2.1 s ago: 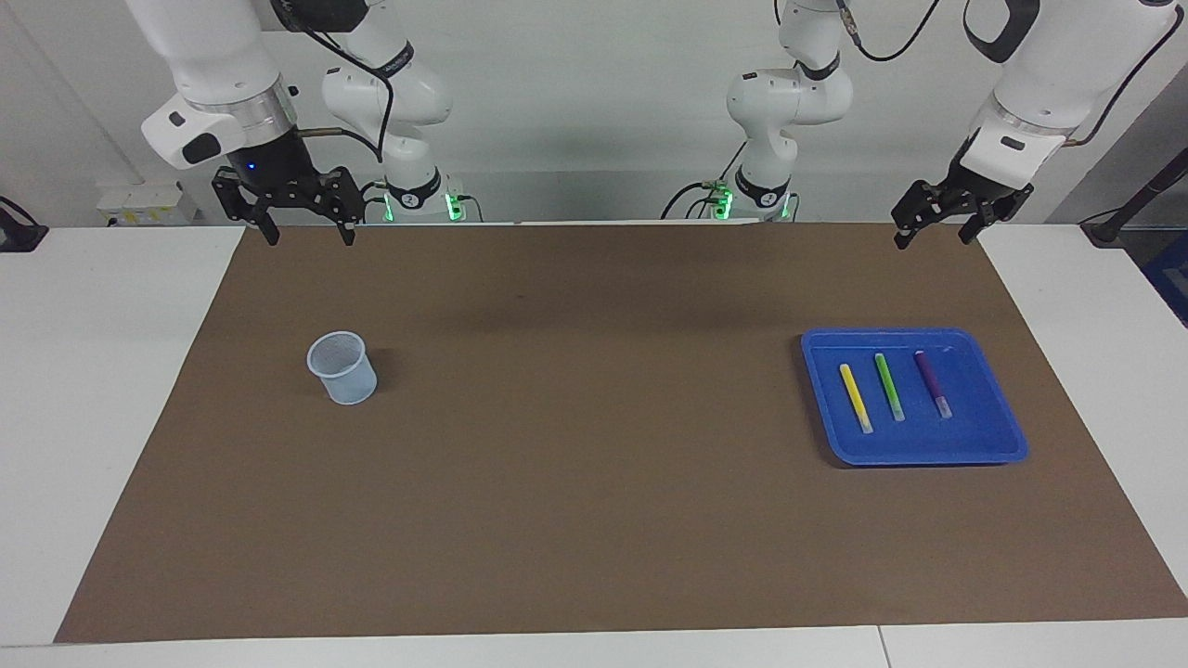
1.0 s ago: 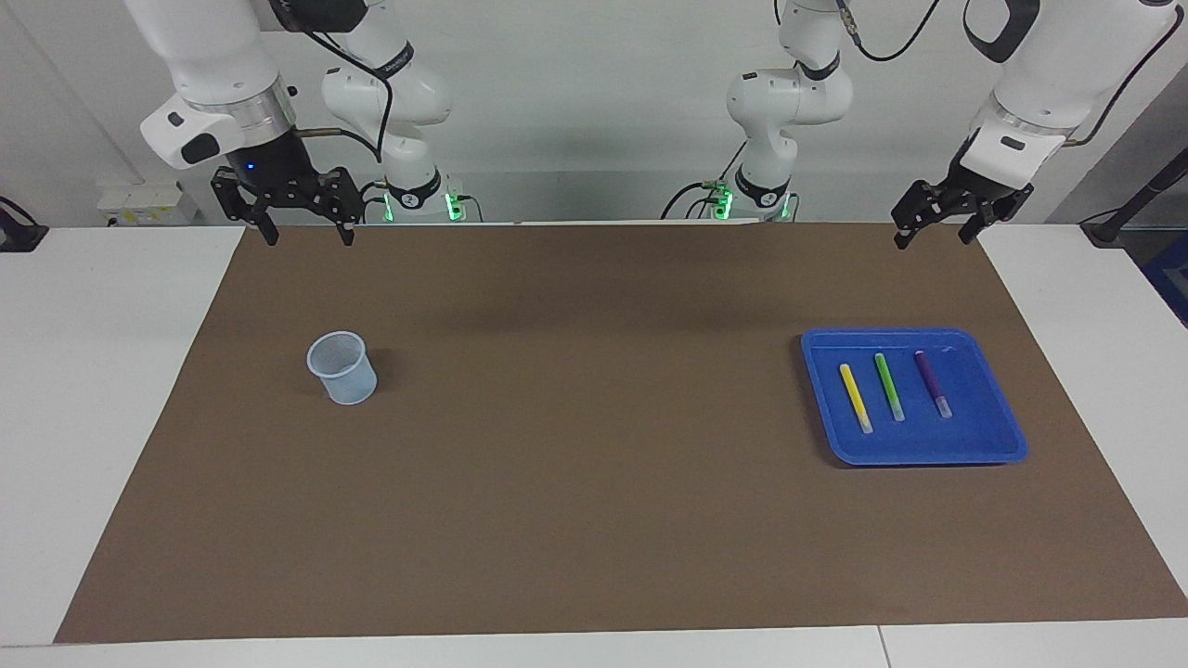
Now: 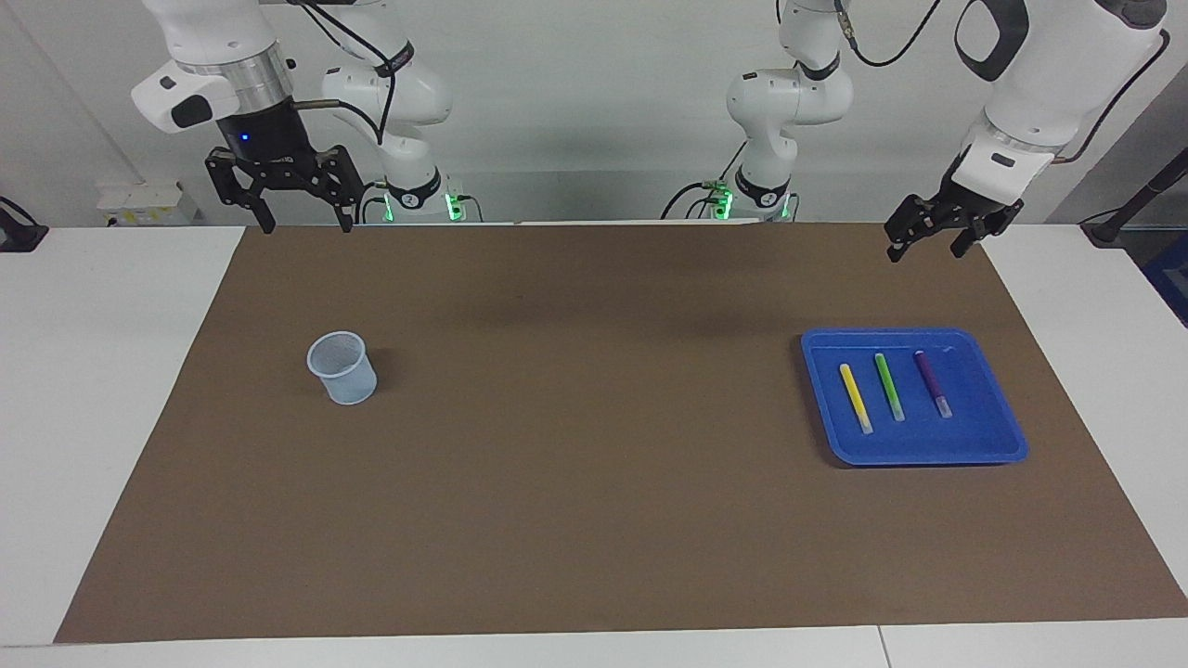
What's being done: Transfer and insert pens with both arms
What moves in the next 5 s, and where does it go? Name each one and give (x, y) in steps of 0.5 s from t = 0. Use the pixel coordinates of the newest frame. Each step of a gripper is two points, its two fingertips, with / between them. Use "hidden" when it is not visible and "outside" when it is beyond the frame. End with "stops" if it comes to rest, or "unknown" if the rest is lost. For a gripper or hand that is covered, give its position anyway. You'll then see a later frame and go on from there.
yellow pen: (856, 397) (856, 397) (856, 397) (856, 397) (856, 397) (856, 397) (856, 397) (854, 399) (853, 400) (849, 393) (821, 364)
robot's left gripper: (896, 257)/(955, 252) (882, 286)/(938, 281) (871, 329)/(925, 323) (869, 373)/(919, 366) (857, 404)/(905, 397) (842, 406)/(884, 401) (842, 407)/(868, 405) (851, 407)/(859, 406) (849, 408)/(857, 407) (856, 404)/(862, 401) (831, 383)/(834, 377)
robot's right gripper: (272, 229)/(345, 229) (279, 229)/(352, 225) (294, 230)/(365, 223) (333, 229)/(398, 219) (370, 250)/(429, 243) (398, 254)/(451, 252) (429, 251)/(479, 250) (437, 248)/(485, 250) (442, 247)/(489, 248) (449, 248)/(493, 249) (480, 244)/(518, 245)

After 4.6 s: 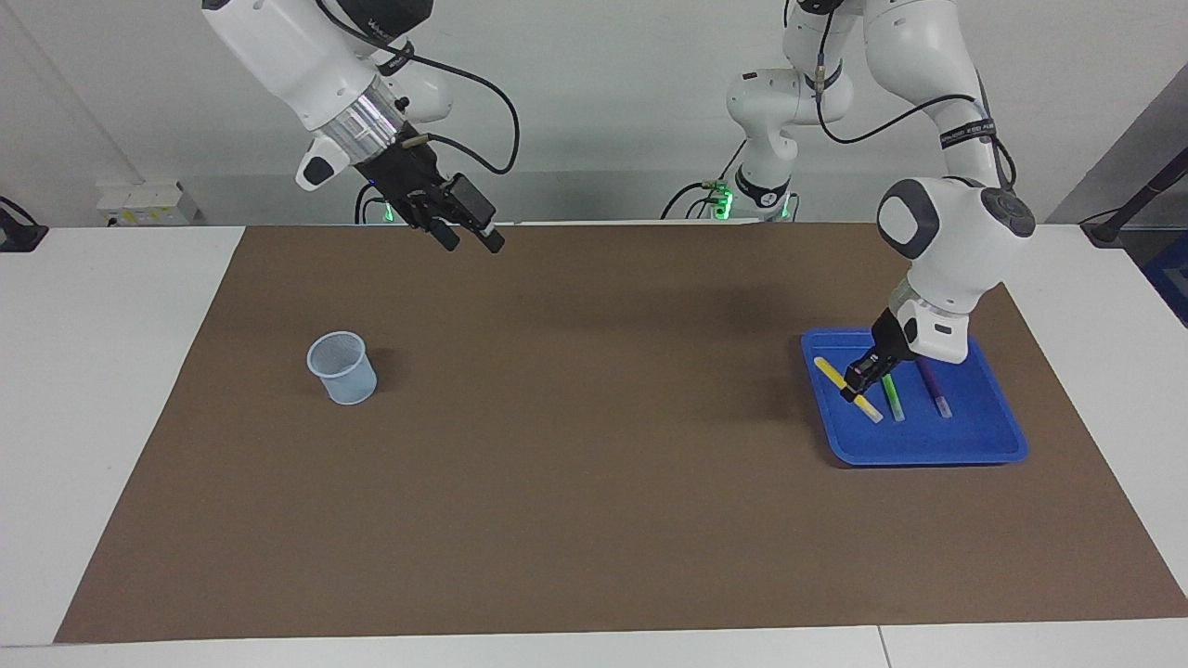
yellow pen: (848, 390) (809, 354) (764, 315) (715, 278) (715, 273) stops
robot's left gripper: (850, 399)/(856, 396) (826, 371)/(828, 365) (770, 326)/(769, 319) (721, 288)/(721, 281) (723, 282)/(720, 275) stops
robot's right gripper: (456, 247)/(497, 248) (492, 247)/(527, 247) (542, 266)/(577, 261) (601, 274)/(633, 269) (637, 254)/(675, 246) (652, 257)/(683, 252) (657, 256)/(686, 250) (669, 261)/(698, 254) (687, 267)/(713, 260) (689, 268)/(710, 263) (693, 270)/(703, 268)

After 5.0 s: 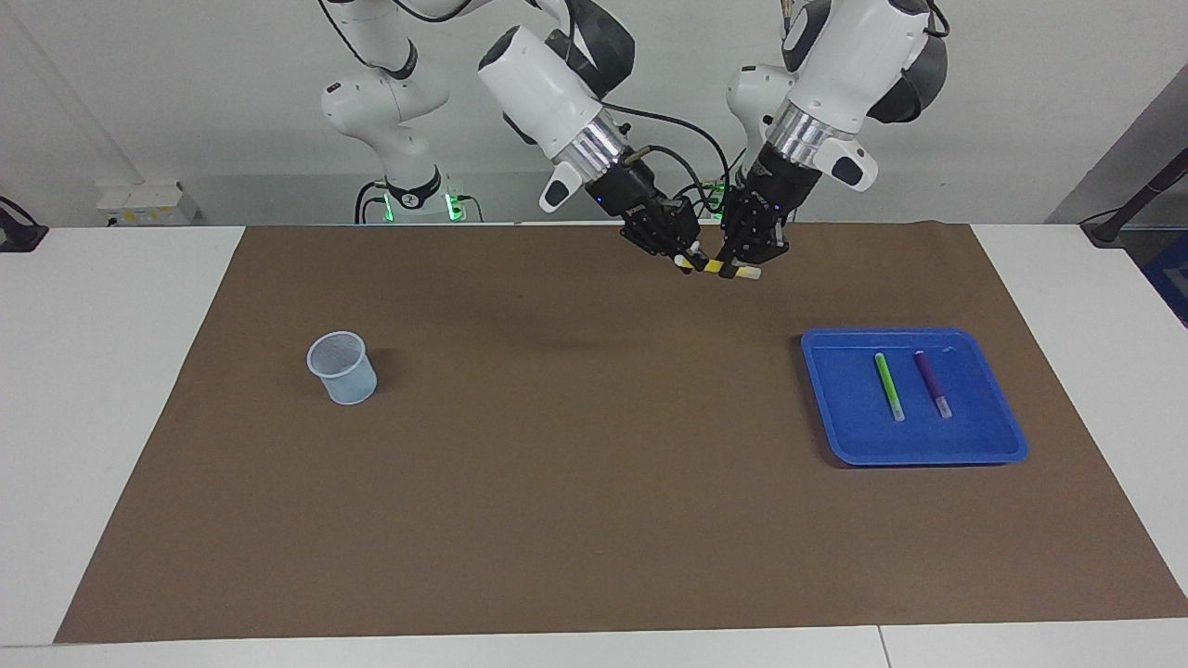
yellow pen: (716, 267) (716, 267) (716, 267) (662, 286) (544, 304) (401, 316) (357, 330) (324, 343) (331, 351) (337, 352) (339, 374)
robot's left gripper: (726, 276)/(722, 269) (726, 276)/(722, 269) (738, 284)/(720, 257) (748, 285)/(727, 250) (794, 283)/(800, 256) (843, 278)/(870, 264) (866, 289)/(900, 280) (883, 333)/(920, 325) (897, 364)/(934, 358) (890, 389)/(923, 383) (884, 394)/(916, 388)
robot's right gripper: (692, 270)/(704, 267) (694, 270)/(702, 268) (693, 270)/(701, 269) (654, 289)/(663, 288) (535, 307)/(546, 306) (391, 322)/(403, 319) (324, 330)/(336, 327) (320, 349)/(333, 346) (323, 356)/(335, 352) (331, 356)/(343, 352) (310, 353)/(349, 343)

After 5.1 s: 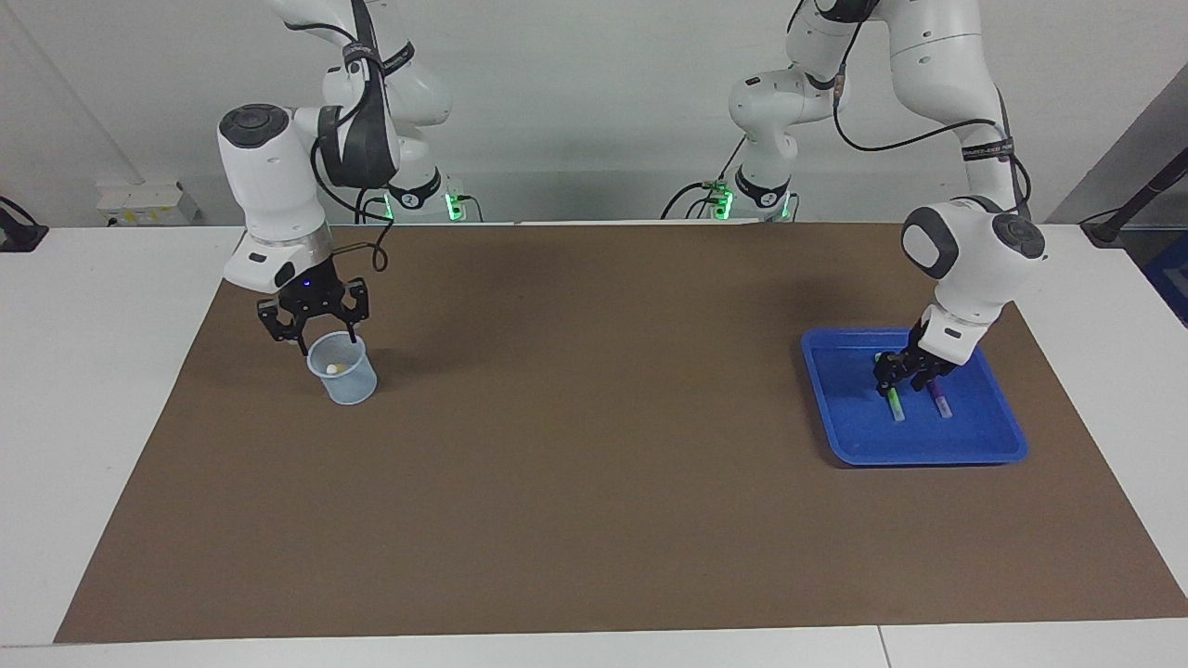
green pen: (889, 386) (889, 386) (889, 387) (885, 386) (874, 367) (857, 342) (822, 316) (783, 297) (764, 283) (755, 273) (753, 270)
robot's left gripper: (884, 394)/(915, 389) (878, 399)/(908, 394) (891, 401)/(898, 400) (889, 401)/(897, 399) (877, 382)/(885, 380) (862, 359)/(868, 355) (844, 325)/(844, 319) (796, 312)/(793, 304) (772, 298)/(768, 290) (769, 286)/(764, 278) (767, 282)/(762, 275)
robot's right gripper: (306, 353)/(351, 341) (311, 320)/(376, 304) (377, 308)/(435, 298) (455, 298)/(504, 293) (498, 290)/(540, 289) (550, 282)/(582, 282) (592, 306)/(624, 306) (639, 289)/(674, 282) (688, 266)/(725, 253) (706, 265)/(739, 253) (724, 259)/(750, 249)

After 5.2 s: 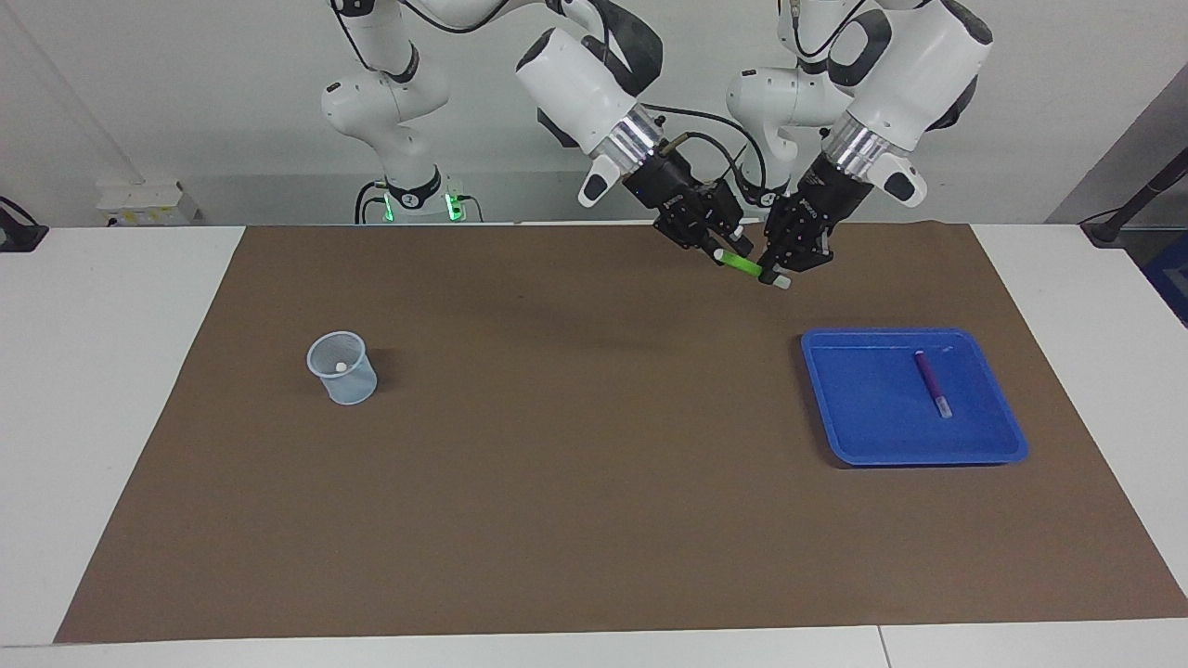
green pen: (752, 269) (753, 267) (755, 269) (748, 278) (683, 310) (597, 329) (471, 327) (346, 321) (306, 349) (334, 356) (345, 366)
robot's left gripper: (765, 282)/(761, 275) (768, 281)/(764, 274) (769, 281)/(764, 274) (780, 289)/(759, 258) (792, 290)/(773, 254) (824, 274)/(837, 252) (870, 274)/(905, 263) (896, 310)/(936, 301) (915, 350)/(959, 342) (914, 375)/(959, 371) (914, 382)/(951, 378)
robot's right gripper: (726, 261)/(748, 253) (730, 266)/(740, 263) (729, 268)/(738, 265) (724, 275)/(732, 273) (663, 312)/(673, 310) (577, 334)/(588, 332) (451, 327)/(462, 324) (335, 322)/(348, 318) (300, 352)/(313, 347) (327, 355)/(340, 351) (318, 359)/(351, 348)

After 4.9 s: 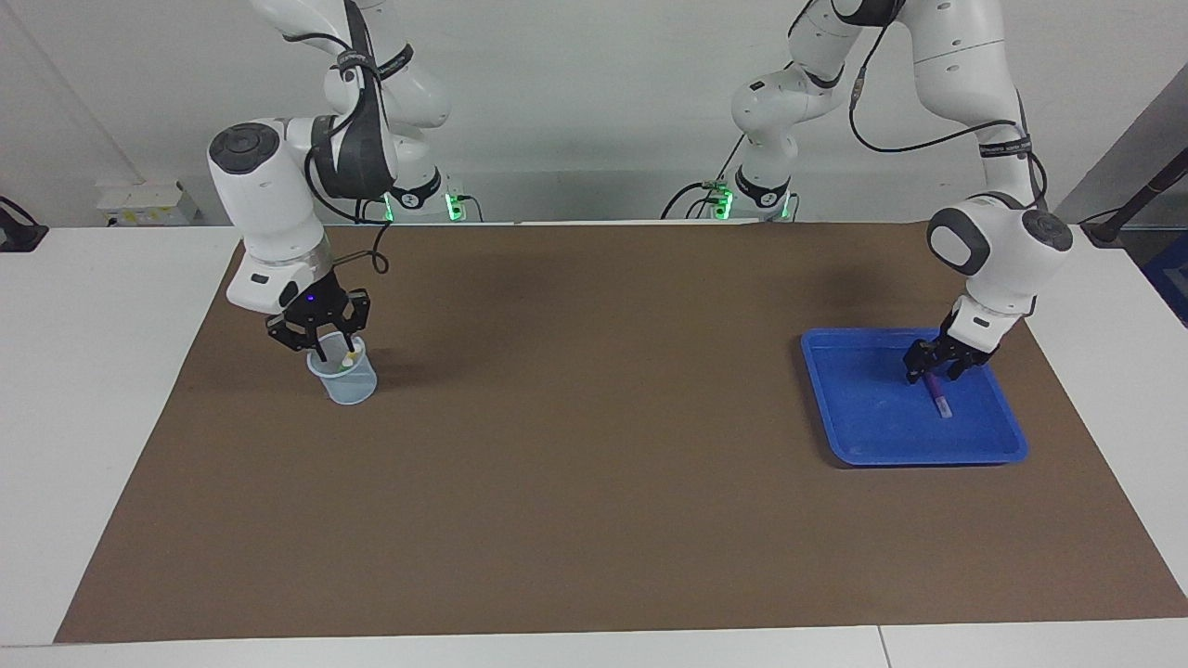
purple pen: (932, 384) (932, 384) (926, 386) (915, 380) (897, 361) (865, 341) (812, 312) (784, 307) (765, 298) (754, 292) (750, 289)
robot's left gripper: (914, 381)/(952, 377) (927, 386)/(936, 385) (928, 386)/(935, 385) (910, 381)/(917, 379) (893, 365)/(897, 361) (862, 346)/(862, 340) (807, 316)/(804, 310) (785, 315)/(779, 308) (765, 305)/(759, 298) (750, 297)/(745, 290) (751, 295)/(746, 288)
robot's right gripper: (324, 359)/(349, 350) (306, 343)/(367, 323) (383, 330)/(442, 314) (465, 321)/(518, 310) (518, 317)/(563, 309) (545, 324)/(588, 319) (604, 316)/(646, 310) (653, 285)/(696, 273) (685, 259)/(729, 243) (702, 280)/(747, 264) (710, 292)/(745, 283)

